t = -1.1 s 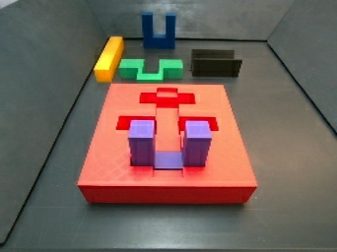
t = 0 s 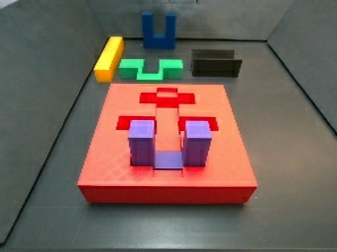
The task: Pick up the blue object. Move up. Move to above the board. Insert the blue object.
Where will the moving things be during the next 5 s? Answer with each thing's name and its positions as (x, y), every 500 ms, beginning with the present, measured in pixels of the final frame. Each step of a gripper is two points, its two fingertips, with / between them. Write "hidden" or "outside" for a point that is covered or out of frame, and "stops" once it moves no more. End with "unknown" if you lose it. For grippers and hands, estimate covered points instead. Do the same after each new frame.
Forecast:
gripper: (197, 0)/outside (195, 8)/(168, 7) (192, 10)/(165, 9) (189, 14)/(162, 12) (185, 23)/(159, 20) (178, 22)/(166, 21) (177, 22)/(165, 21) (177, 23)/(165, 22) (177, 8)/(164, 7) outside outside

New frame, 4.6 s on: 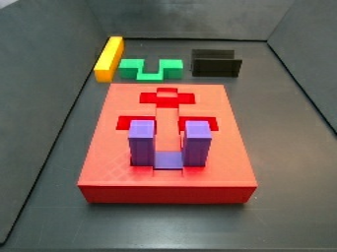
blue U-shaped block: hidden hidden hidden hidden hidden (175, 2) (185, 18) (181, 41) (173, 59) (169, 72) (168, 81)
gripper: outside outside outside outside outside outside outside (215, 28)/(191, 29) (205, 45)/(182, 45) (202, 59)/(180, 59) (197, 68)/(175, 68)

